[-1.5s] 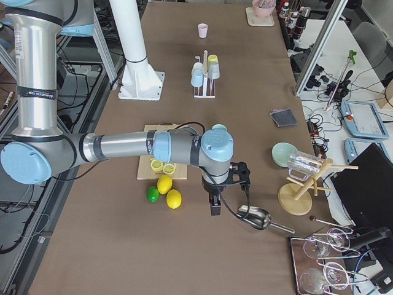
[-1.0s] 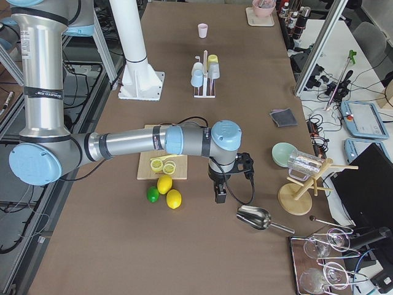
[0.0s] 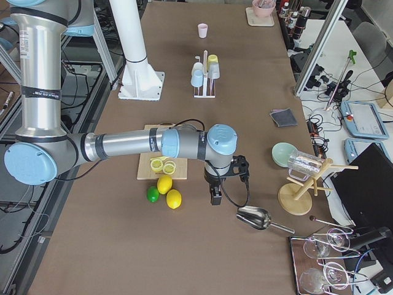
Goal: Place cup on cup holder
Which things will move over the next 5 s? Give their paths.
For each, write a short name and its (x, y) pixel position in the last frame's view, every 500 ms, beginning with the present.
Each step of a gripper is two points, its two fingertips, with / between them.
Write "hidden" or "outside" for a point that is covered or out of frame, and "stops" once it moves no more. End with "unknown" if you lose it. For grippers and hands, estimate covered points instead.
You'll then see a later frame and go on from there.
robot's left gripper: outside outside outside outside/(222, 2) outside/(224, 2) outside/(225, 4) (235, 5)/(226, 11) (230, 12)/(220, 18) (224, 15)/(214, 20) (222, 17)/(210, 20) (222, 17)/(210, 19)
robot's right gripper: (211, 180)/(214, 201) (208, 182)/(211, 204) (207, 184)/(211, 206) (206, 185)/(210, 207) (207, 186)/(210, 208) (208, 185)/(211, 207) (209, 184)/(212, 206) (211, 183)/(214, 205) (214, 178)/(218, 200) (218, 167)/(223, 187) (226, 146)/(232, 164)

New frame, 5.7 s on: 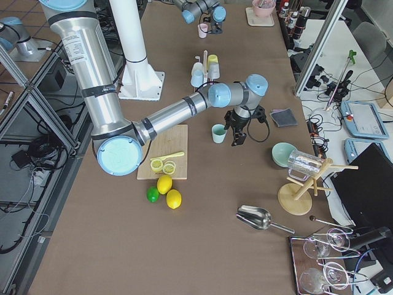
robot's left gripper: (218, 21)/(206, 21) (215, 26)/(204, 25) (212, 24)/(201, 24) (212, 25)/(201, 25) (211, 26)/(200, 26) (207, 30)/(196, 29) (205, 32)/(194, 31) (205, 33)/(194, 32) (204, 31)/(194, 31) stops
robot's right gripper: (226, 130)/(233, 145) (223, 126)/(231, 140) (222, 119)/(231, 131) (232, 115)/(241, 126) (232, 116)/(243, 126) (227, 116)/(238, 126) (221, 120)/(233, 129) (220, 123)/(233, 131) (219, 125)/(232, 133) (217, 127)/(229, 136) (215, 127)/(227, 136)

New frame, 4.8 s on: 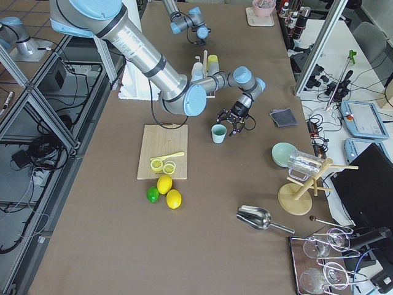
mint green cup: (219, 133) (219, 133) (219, 133) (219, 133) (219, 133) (219, 133) (224, 126) (234, 112) (244, 99) (253, 86) hidden
robot's left gripper: (205, 29)/(195, 29) (205, 29)/(195, 28) (205, 28)/(194, 28) (204, 28)/(195, 27) (206, 25)/(198, 25) (214, 21)/(206, 22) (223, 21)/(214, 23) (225, 20)/(216, 22) (224, 19)/(215, 23) (224, 23)/(215, 27) (227, 31)/(219, 35)
robot's right gripper: (216, 127)/(228, 136) (214, 127)/(226, 137) (213, 128)/(224, 138) (212, 128)/(224, 139) (212, 129)/(223, 139) (212, 131)/(221, 139) (215, 128)/(225, 135) (228, 112)/(238, 118) (240, 98)/(251, 104) (252, 83)/(262, 89) (249, 69)/(260, 75)

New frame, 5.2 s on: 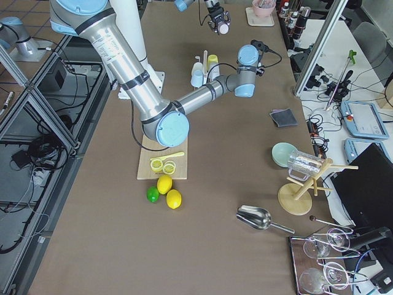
pink cup: (223, 27) (212, 27) (201, 28) (194, 30) (195, 39) (194, 43) (194, 47) (195, 49) (196, 49) stops
robot's left gripper: (228, 30)/(219, 35) (222, 28)/(212, 33) (206, 29)/(196, 33) (199, 33)/(188, 36) (200, 44)/(189, 47) (198, 50)/(187, 53) (198, 51)/(188, 53) (200, 52)/(190, 54) (202, 52)/(192, 55) (203, 52)/(193, 55) (205, 50)/(192, 55)
robot's right gripper: (246, 67)/(257, 72) (237, 61)/(247, 66) (228, 56)/(238, 60) (223, 56)/(234, 59) (219, 59)/(230, 61) (216, 59)/(226, 62) (214, 62)/(225, 64) (213, 65)/(224, 67) (212, 66)/(223, 68) (210, 66)/(224, 69) (212, 71)/(227, 74)

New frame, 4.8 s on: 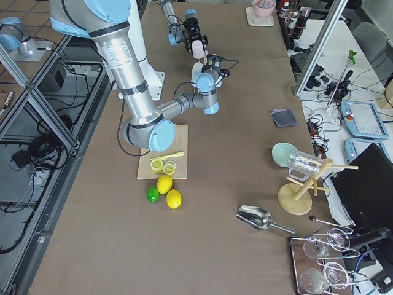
pink cup: (198, 49) (198, 54) (197, 58) (197, 63) stops
robot's left gripper: (204, 52)/(193, 55) (205, 50)/(191, 55) (207, 46)/(194, 51) (219, 33)/(205, 39) (237, 26)/(224, 32) (237, 24)/(226, 31) (239, 18)/(231, 26) (240, 5)/(236, 13) outside outside outside
robot's right gripper: (211, 67)/(226, 70) (215, 80)/(230, 85) (225, 106)/(240, 114) (228, 136)/(239, 149) (220, 164)/(224, 182) (209, 201)/(207, 223) (203, 212)/(197, 236) (206, 210)/(199, 233) stops

